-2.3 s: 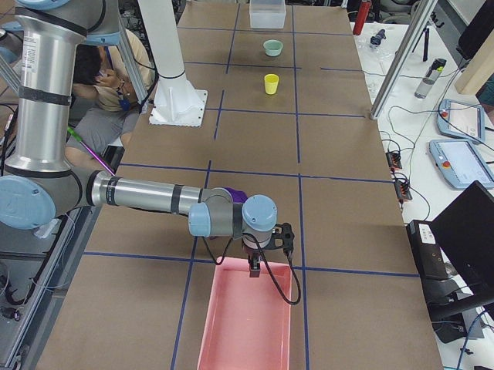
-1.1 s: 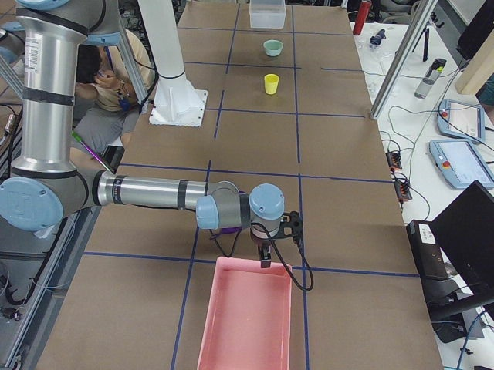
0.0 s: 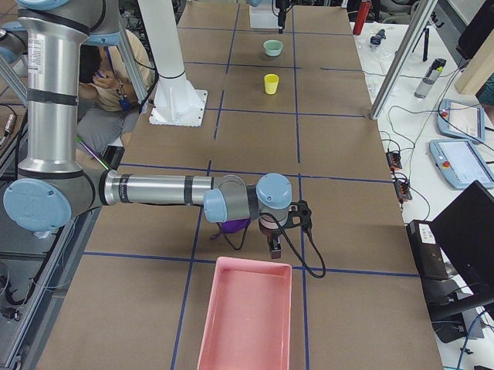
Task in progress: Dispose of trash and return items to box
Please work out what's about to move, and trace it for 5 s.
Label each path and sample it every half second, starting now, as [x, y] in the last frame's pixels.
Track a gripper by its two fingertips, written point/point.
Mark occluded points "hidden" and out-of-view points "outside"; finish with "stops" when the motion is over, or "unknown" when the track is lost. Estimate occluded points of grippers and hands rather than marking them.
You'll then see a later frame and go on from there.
yellow cup: [271, 84] [271, 84] [271, 84] [271, 84] [271, 84] [271, 84] [285, 57] [294, 41] hidden [267, 1] [265, 6]
robot's left gripper: [281, 31]/[279, 36] [268, 61]/[268, 67] [266, 69]/[266, 77] [267, 71]/[267, 80] [269, 75]/[268, 82] [270, 80]/[269, 85] [278, 70]/[278, 70] [295, 19]/[295, 19] outside outside [263, 5]/[263, 5]

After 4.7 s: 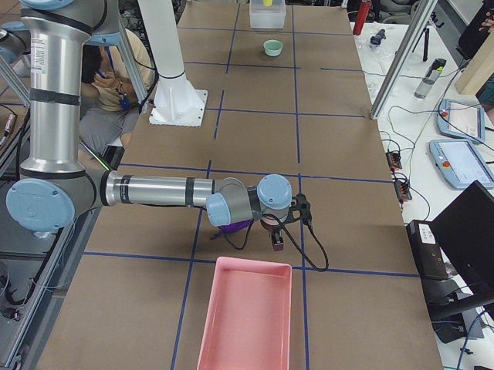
yellow cup: [267, 1] [264, 10] [262, 16] stops
purple cloth: [234, 210] [234, 210] [234, 210] [234, 210] [234, 210] [234, 210] [234, 210] [235, 204] [249, 204] [271, 208] [261, 267]
robot's left gripper: outside [263, 9]/[263, 9] [261, 18]/[261, 18] [267, 11]/[263, 13] outside outside outside [284, 6]/[283, 10] [278, 24]/[278, 30] [274, 28]/[274, 34] [274, 31]/[274, 37]
robot's right gripper: [269, 219]/[276, 244] [268, 218]/[274, 243] [267, 213]/[274, 237] [267, 190]/[271, 213] [248, 177]/[246, 199] [230, 187]/[224, 207] [228, 189]/[223, 206] [230, 189]/[229, 193] [251, 166]/[251, 167] [267, 182]/[267, 183] [259, 265]/[259, 266]

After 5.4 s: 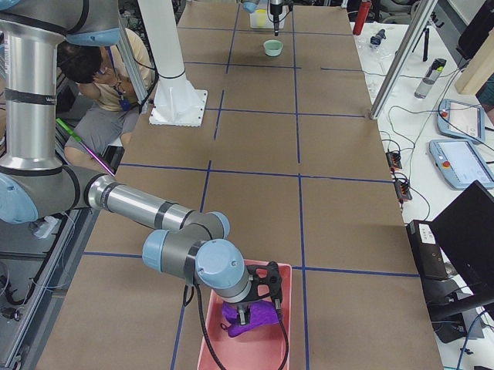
pale green bowl: [272, 48] [272, 48] [272, 48] [272, 45] [272, 28] [272, 10] [269, 6] [264, 3] [262, 3] [262, 7] [262, 9]
purple cloth: [251, 318] [245, 328] [240, 336] stops
robot's left gripper: [274, 33]/[275, 38] [273, 37]/[273, 43] [271, 43]/[270, 49] [270, 49]/[270, 49] [272, 39]/[272, 39] [274, 12]/[274, 13] outside outside [262, 1]/[262, 1] outside/[261, 3] outside
robot's right gripper: [249, 303]/[249, 304] [245, 304]/[247, 322] [266, 258]/[271, 287] [280, 215]/[284, 242] [282, 185]/[284, 210] [277, 177]/[279, 200] [276, 176]/[278, 200] [276, 177]/[277, 201] [275, 180]/[276, 203] [275, 182]/[276, 205] [279, 184]/[280, 207]

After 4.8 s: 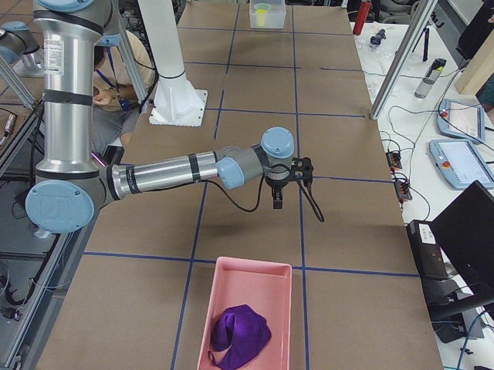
robot's left gripper: outside outside outside/[281, 3] outside/[273, 2] outside/[269, 2] outside outside outside outside/[270, 1] stops
robot's right gripper: [276, 182]/[277, 205] [282, 187]/[283, 211] [282, 193]/[285, 218] [287, 193]/[292, 218] [282, 196]/[287, 220] [278, 205]/[283, 230] [280, 201]/[286, 224] [284, 204]/[291, 228] [282, 201]/[289, 225] [284, 204]/[291, 227] [282, 209]/[289, 232]

